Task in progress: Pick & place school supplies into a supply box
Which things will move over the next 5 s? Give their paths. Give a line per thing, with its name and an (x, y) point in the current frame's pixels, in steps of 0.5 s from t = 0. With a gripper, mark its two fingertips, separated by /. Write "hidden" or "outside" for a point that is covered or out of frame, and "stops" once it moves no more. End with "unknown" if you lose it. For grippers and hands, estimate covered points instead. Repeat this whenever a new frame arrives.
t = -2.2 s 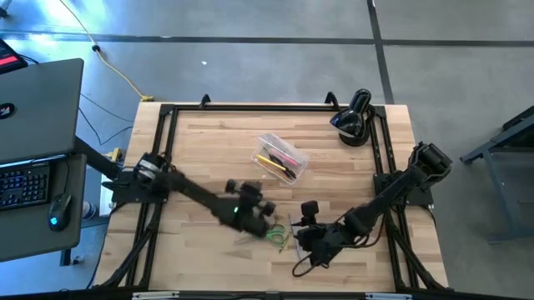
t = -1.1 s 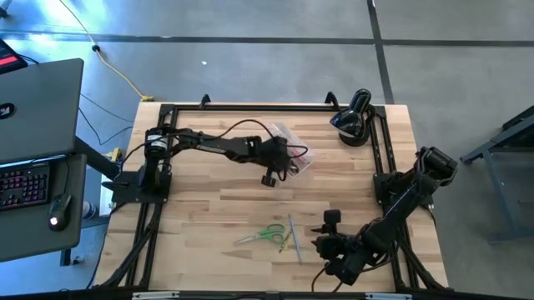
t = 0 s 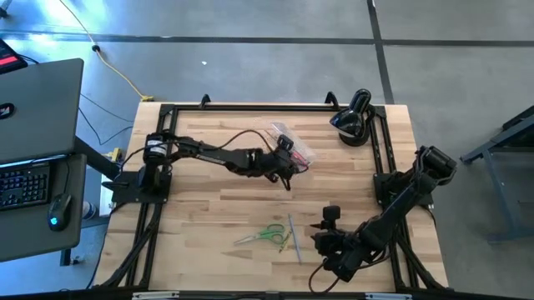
gray-blue pen: (295, 238) (295, 238) (295, 238) (295, 238) (295, 238) (295, 238) (297, 236) (301, 232) (304, 228) stops
robot's left gripper: (293, 151)/(291, 154) (258, 153)/(258, 155) (244, 188)/(245, 192) (260, 222)/(262, 227) (268, 223)/(270, 227) (270, 222)/(272, 226) (270, 222)/(272, 226) (270, 221)/(271, 224) (270, 221)/(271, 224) stops
robot's right gripper: (311, 235)/(311, 226) (305, 220)/(307, 212) (301, 219)/(303, 211) (301, 228)/(303, 220) (298, 238)/(300, 230) (295, 242)/(298, 235) (295, 238)/(298, 232) (304, 223)/(308, 217) (304, 221)/(307, 216) stops

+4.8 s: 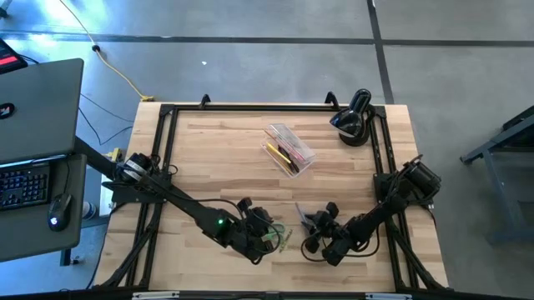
clear plastic supply box: (289, 150) (289, 150) (289, 150) (289, 150) (289, 148) (289, 147) (290, 143) (290, 137) (290, 129) stops
gray-blue pen: (305, 226) (306, 221) (307, 215) (308, 210) (301, 186) (294, 162) (290, 150) (288, 147) (284, 146) (274, 172) (267, 185)
yellow pen: (278, 153) (278, 153) (278, 153) (278, 153) (278, 152) (278, 151) (280, 149) (281, 145) (281, 138) stops
pink marker: (293, 152) (293, 152) (293, 152) (293, 152) (293, 150) (292, 148) hidden hidden (292, 131) stops
black pen: (288, 159) (288, 159) (288, 159) (288, 159) (288, 157) (289, 156) hidden hidden hidden hidden (294, 137)
robot's right gripper: (301, 223)/(305, 218) (296, 221)/(298, 215) (297, 201)/(300, 196) (299, 195)/(300, 194) (297, 202)/(297, 202) (284, 170)/(284, 170) (281, 144)/(281, 144) (277, 138)/(277, 138) (275, 138)/(276, 134) (275, 141)/(277, 135) (281, 155)/(283, 149)

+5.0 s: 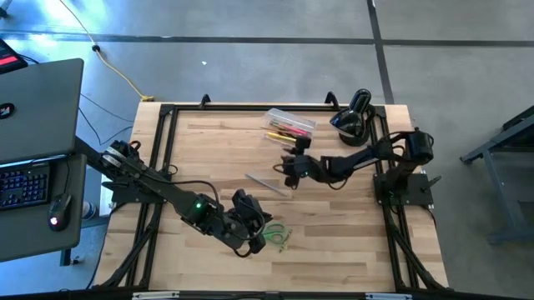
clear plastic supply box: (290, 129) (291, 132) (293, 134) (294, 142) (298, 163) (302, 169) (303, 175) (305, 177) (307, 177) (302, 180) (301, 182)
thin orange pencil: (277, 133) (280, 135) (282, 138) (285, 148) (287, 169) (289, 175) (292, 183) (295, 187) (298, 189) (293, 191) (292, 192)
yellow pen: (281, 137) (282, 139) (283, 142) (286, 152) (293, 173) (294, 179) (294, 186) (296, 190) (299, 193) (295, 195) (294, 197)
pink marker: (293, 129) (292, 130) (292, 131) (292, 139) (300, 160) (303, 167) (306, 174) (307, 176) (308, 178) (303, 182) (301, 183)
black pen: (294, 137) (295, 140) (295, 142) (296, 150) (300, 167) (303, 173) (306, 181) (308, 183) (310, 184) (304, 188) (303, 189)
robot's left gripper: (271, 215)/(273, 219) (270, 217)/(271, 220) (268, 217)/(270, 221) (268, 218)/(270, 221) (268, 219)/(270, 223) (268, 220)/(270, 223) (268, 220)/(270, 224) (268, 220)/(270, 224) (268, 221)/(269, 224) (267, 217)/(269, 221) (276, 186)/(278, 188)
robot's right gripper: (281, 155)/(283, 149) (286, 149)/(288, 143) (295, 149)/(297, 145) (300, 163)/(300, 163) (307, 186)/(307, 186) (310, 191)/(310, 186) (312, 199)/(311, 191) (307, 190)/(307, 182) (308, 189)/(308, 182) (302, 196)/(302, 188) (303, 199)/(302, 191)

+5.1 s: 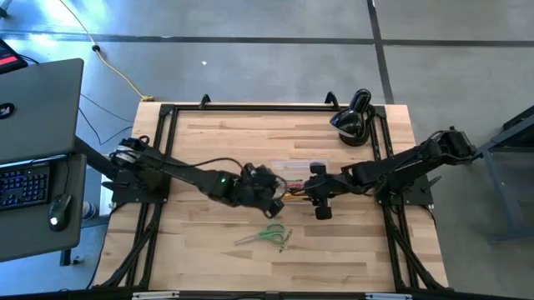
yellow pen: (295, 197) (296, 198) (297, 199) (295, 200) (293, 200) (292, 200) (292, 199) (292, 199) (293, 196) (290, 191) (286, 187)
robot's left gripper: (277, 182)/(279, 184) (281, 177)/(284, 179) (282, 174)/(284, 176) (283, 166)/(286, 168) (287, 162)/(289, 164) (289, 163)/(291, 165) (289, 163)/(291, 165) (289, 163)/(291, 165) (286, 177)/(288, 179) (269, 212)/(271, 215) (257, 232)/(259, 236)
robot's right gripper: (303, 199)/(302, 191) (305, 201)/(304, 194) (301, 203)/(300, 196) (301, 207)/(299, 199) (310, 222)/(307, 215) (310, 238)/(305, 232) (303, 226)/(302, 218) (295, 241)/(295, 233) (286, 226)/(288, 219) (288, 214)/(290, 207) (282, 204)/(284, 196)

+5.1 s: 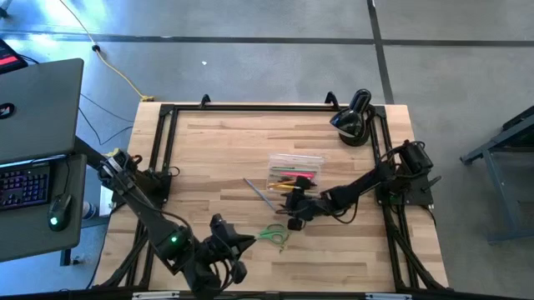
clear plastic supply box: (295, 173) (295, 172) (295, 172) (295, 172) (294, 172) (296, 176) (297, 178) (296, 178) (290, 179) (280, 173) (279, 172)
gray-blue pen: (260, 195) (260, 195) (260, 195) (260, 195) (260, 195) (260, 195) (260, 195) (260, 195) (259, 197) (253, 206) (249, 213)
thin orange pencil: (288, 182) (288, 181) (289, 180) (289, 180) (290, 179) (292, 183) (293, 185) (292, 186) (288, 184) (277, 182) (275, 181)
pink marker: (297, 174) (297, 172) (297, 172) (297, 172) (296, 172) (298, 177) (300, 180) (299, 180) (294, 180) (285, 176) (282, 168)
black pen: (300, 182) (300, 182) (300, 182) (300, 182) (300, 181) (302, 184) (304, 187) (304, 187) hidden (285, 173) (285, 172)
robot's right gripper: (280, 204)/(281, 197) (278, 197)/(280, 189) (279, 214)/(281, 207) (268, 209)/(271, 203) (266, 207)/(269, 201) (271, 211)/(274, 205) (271, 203)/(273, 197) (280, 221)/(282, 215) (272, 209)/(275, 204) (273, 202)/(276, 196) (278, 200)/(279, 194)

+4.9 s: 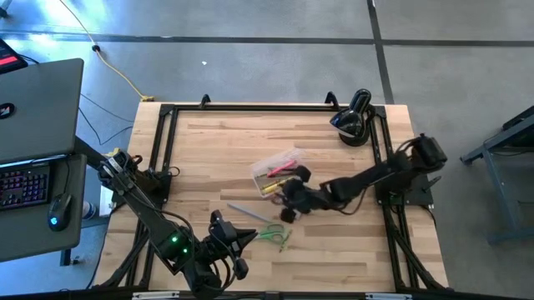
green-handled scissors: (263, 236) (263, 235) (263, 235) (262, 234) (260, 233) (258, 232) (254, 230) stops
green patterned pencil: (285, 241) (285, 241) (285, 241) (285, 240) (283, 238) (283, 238) (284, 238) (284, 240) (285, 240) (285, 237) (285, 225)
robot's right gripper: (274, 192)/(277, 186) (296, 251)/(294, 244) (287, 254)/(284, 249) (287, 243)/(284, 239) (286, 245)/(283, 241) (283, 240)/(280, 236) (286, 242)/(283, 238) (296, 235)/(294, 231) (287, 245)/(284, 241) (284, 243)/(283, 242) (276, 220)/(276, 220)

